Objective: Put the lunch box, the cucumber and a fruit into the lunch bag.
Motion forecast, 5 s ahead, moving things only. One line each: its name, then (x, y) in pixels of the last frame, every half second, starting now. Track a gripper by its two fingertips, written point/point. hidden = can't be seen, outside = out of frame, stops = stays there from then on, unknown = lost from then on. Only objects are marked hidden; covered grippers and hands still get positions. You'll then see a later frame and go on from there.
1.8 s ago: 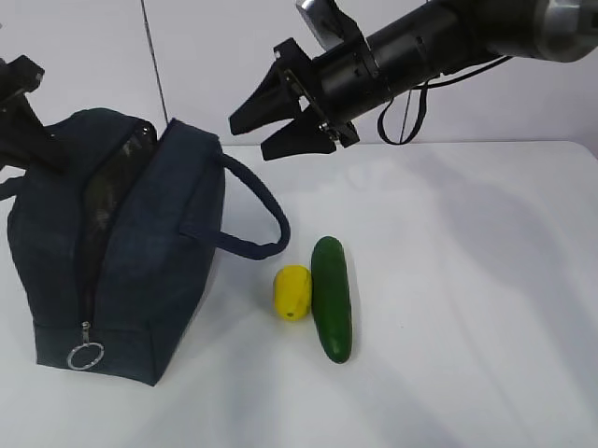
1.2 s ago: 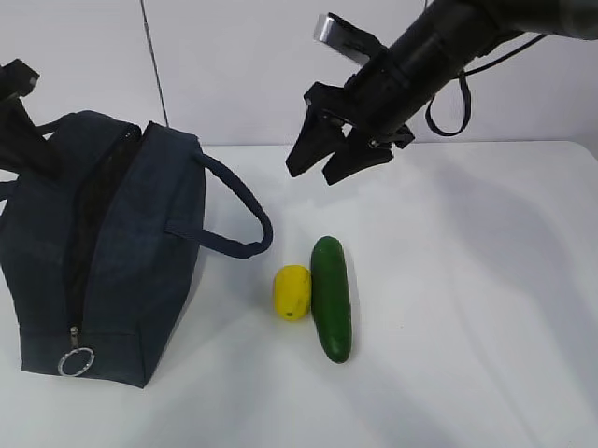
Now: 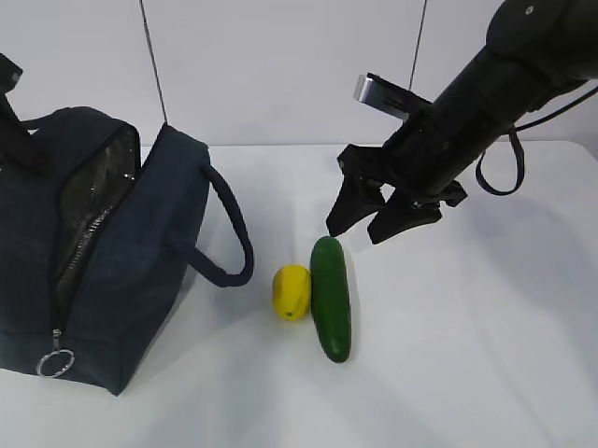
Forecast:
robot's right gripper: (331, 230)/(366, 237) (337, 239)/(371, 246) (327, 240)/(361, 249) (321, 252)/(354, 261) (323, 241)/(355, 250) (321, 229)/(353, 239) (316, 235)/(347, 246) (314, 244)/(345, 255) (316, 249)/(347, 260) (317, 259)/(344, 268) (316, 265)/(338, 273)

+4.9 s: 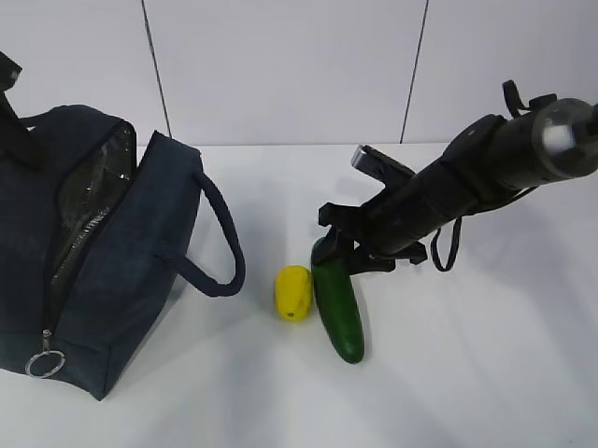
dark blue lunch bag: (88, 252) (88, 252) (90, 250) (92, 249) (94, 248) (96, 247) (98, 245) (102, 242) stops
green cucumber: (337, 300) (330, 262) (272, 212) (207, 159) (181, 171) (154, 184) (128, 196) (126, 201) (121, 217) (110, 245) (110, 246)
robot's left gripper: (43, 163)/(43, 163) (43, 163)/(43, 163) (48, 159)/(48, 159) (49, 158)/(49, 158) (55, 154)/(55, 154) (55, 153)/(55, 153) (55, 151)/(55, 151) (61, 145)/(61, 145) stops
robot's right gripper: (318, 263)/(339, 271) (308, 222)/(330, 230) (253, 150)/(269, 170) (194, 95)/(210, 118) (138, 73)/(160, 94) (135, 112)/(158, 133) (125, 131)/(148, 153) (130, 151)/(149, 178) (127, 136)/(155, 172) (99, 137)/(128, 174) (136, 117)/(162, 146)

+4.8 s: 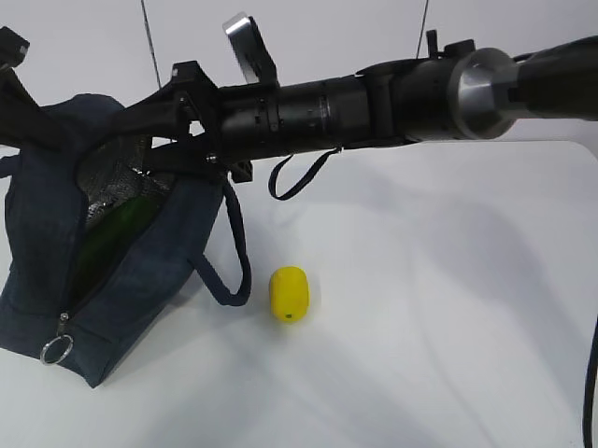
robot's right gripper: (116, 126)/(144, 158) (217, 102)/(235, 126) (221, 106)/(237, 126) (280, 178)/(307, 179) (283, 201)/(319, 199) (292, 237)/(329, 234) (283, 262)/(320, 264) (269, 272)/(305, 273) (266, 273)/(308, 273) (265, 270)/(307, 271) (262, 282)/(304, 285)

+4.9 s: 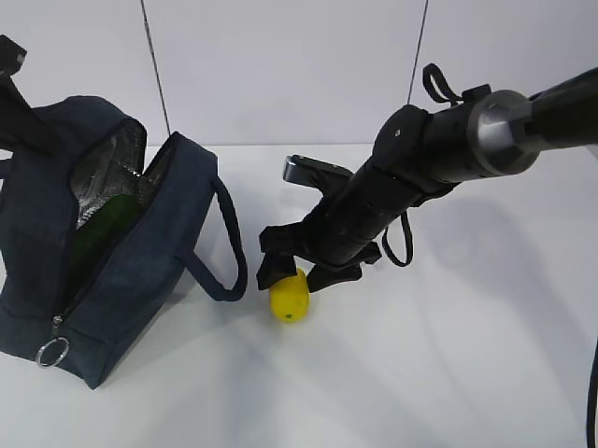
yellow lemon: (290, 293) (286, 293) (290, 283) (270, 251) (219, 189) (168, 127) (146, 140) (121, 226) hidden hidden hidden
robot's right gripper: (262, 282)/(304, 285) (269, 283)/(297, 285) (269, 290)/(296, 293) (278, 240)/(305, 243) (238, 153)/(265, 167) (156, 100)/(185, 114) (129, 122)/(158, 130) (120, 127)/(158, 132) (124, 143)/(159, 141) (190, 138)/(221, 135) (197, 163)/(231, 171)

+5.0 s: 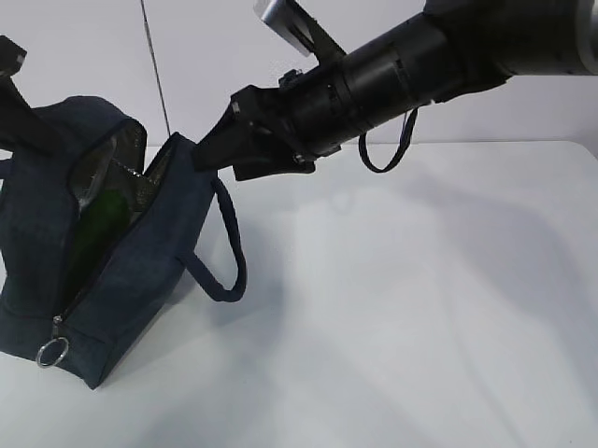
dark blue lunch bag: (100, 241) (100, 241) (100, 241) (100, 241) (100, 241) (99, 241) (101, 240) (153, 232) (207, 236) (260, 239) (290, 246)
green cucumber: (96, 243) (96, 243) (96, 243) (96, 243) (96, 243) (96, 243) (99, 242) (159, 224) (208, 226) (256, 228) hidden
pale green lunch box: hidden hidden hidden hidden hidden (123, 257) (127, 256) hidden hidden (292, 250) (299, 255)
robot's left gripper: (55, 148)/(55, 148) (55, 148)/(55, 148) (55, 148)/(55, 148) (55, 148)/(55, 148) (55, 148)/(55, 148) (55, 148)/(55, 148) (58, 148)/(58, 148) (119, 149)/(119, 149) (163, 152)/(163, 152) (196, 169)/(196, 169) (247, 183)/(247, 183)
robot's right gripper: (197, 163)/(231, 171) (187, 179)/(218, 195) (191, 199)/(215, 214) (176, 190)/(204, 211) (177, 198)/(194, 209) (182, 201)/(189, 206) (188, 205)/(188, 206) (210, 188)/(211, 189) (260, 167)/(261, 167) (316, 183)/(317, 183) (359, 191)/(360, 191)

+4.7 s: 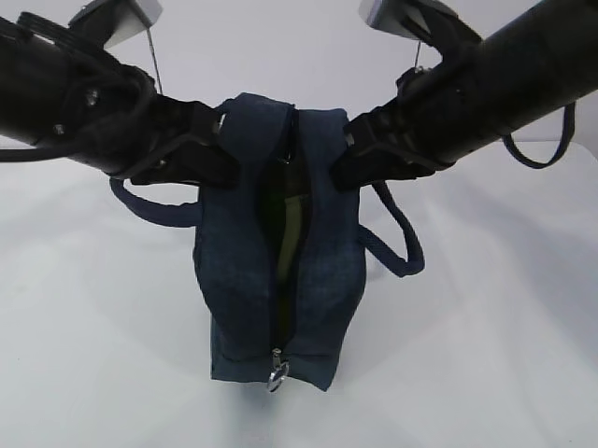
dark blue lunch bag: (279, 241) (296, 250) (312, 258) (322, 265) (321, 269) (319, 280) stops
pale green lunch box: (292, 250) (304, 257) (316, 265) (322, 272) (323, 273) (320, 284) stops
robot's left gripper: (232, 175)/(232, 175) (250, 197)/(250, 197) (277, 193)/(277, 193) (282, 208)/(282, 208) (283, 212)/(283, 212) (279, 218)/(284, 219) (246, 206)/(282, 205) (240, 175)/(276, 180) (215, 166)/(251, 179) (159, 205)/(190, 218) (192, 271)/(223, 291)
robot's right gripper: (332, 179)/(333, 179) (375, 197)/(375, 197) (380, 191)/(380, 190) (373, 205)/(374, 205) (372, 203)/(374, 203) (364, 203)/(380, 196) (349, 195)/(372, 187) (343, 172)/(366, 165) (346, 183)/(368, 174) (380, 173)/(403, 159) (415, 293)/(436, 272)

